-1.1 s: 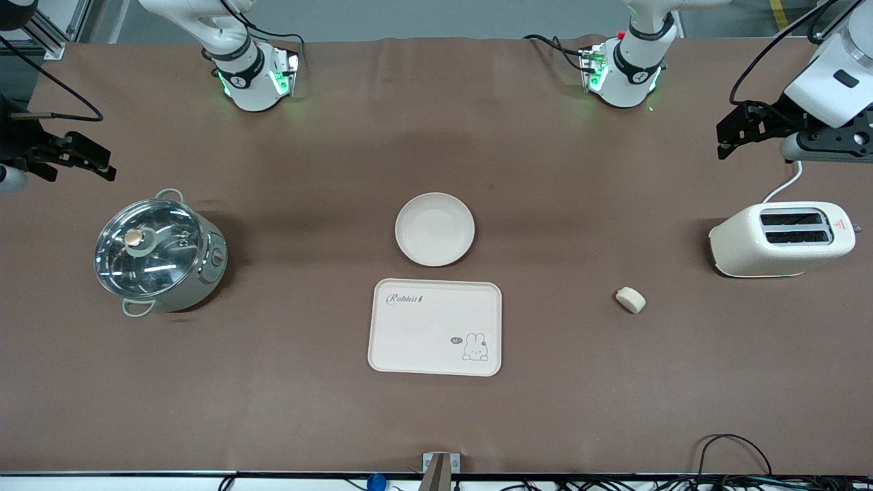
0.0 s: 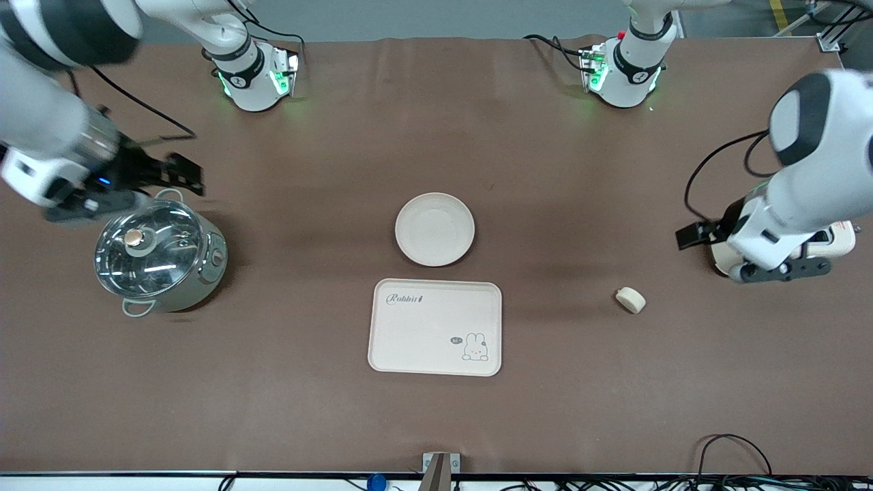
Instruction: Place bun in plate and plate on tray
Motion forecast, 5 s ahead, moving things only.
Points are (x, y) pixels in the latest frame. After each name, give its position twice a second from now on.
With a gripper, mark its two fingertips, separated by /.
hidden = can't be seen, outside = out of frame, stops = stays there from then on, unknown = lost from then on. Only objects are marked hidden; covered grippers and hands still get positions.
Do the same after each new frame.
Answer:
small cream bun: (630, 300) (630, 300) (630, 300) (600, 292) (558, 281) hidden hidden (438, 228) (441, 233) (434, 262) (421, 304)
round cream plate: (435, 229) (435, 229) (435, 229) (435, 229) (435, 229) (435, 229) (435, 229) (435, 229) (437, 234) (430, 261) (416, 304)
robot's left gripper: (682, 244)/(730, 239) (639, 285)/(674, 268) (619, 303)/(647, 284) (619, 302)/(633, 293) (543, 277)/(548, 273) (464, 240)/(469, 236) (430, 230)/(441, 219) (446, 263)/(471, 238) (566, 289)/(604, 265) (660, 242)/(714, 228) (718, 175)/(778, 172)
robot's right gripper: (148, 199)/(198, 191) (263, 234)/(298, 228) (351, 231)/(381, 231) (372, 224)/(402, 222) (382, 227)/(411, 225) (382, 229)/(410, 226) (382, 229)/(410, 226) (390, 229)/(407, 228) (397, 231)/(398, 231) (403, 254)/(404, 254) (361, 314)/(363, 313)

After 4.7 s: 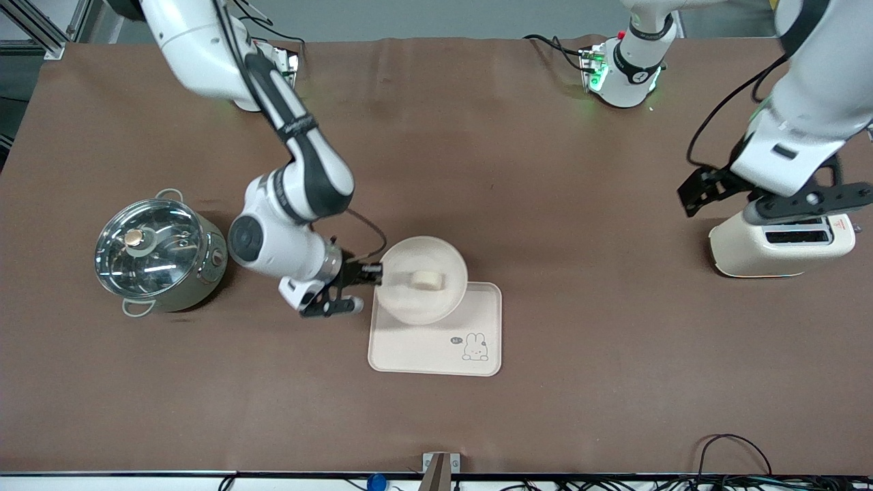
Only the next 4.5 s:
small cream bun: (427, 281) (418, 322) (426, 319) (434, 317) stops
round cream plate: (421, 280) (412, 322) (421, 319) (429, 317) stops
robot's left gripper: (690, 212)/(748, 203) (720, 153)/(779, 153) (712, 143)/(771, 143) (716, 145)/(775, 144) (720, 146)/(780, 145) stops
robot's right gripper: (378, 282)/(379, 282) (372, 323)/(373, 323) (394, 322)/(395, 321) (390, 318)/(392, 318) (376, 323)/(402, 320) (306, 318)/(344, 317) (125, 265)/(172, 270) (15, 186)/(74, 190) outside/(55, 177) (8, 167)/(68, 167)

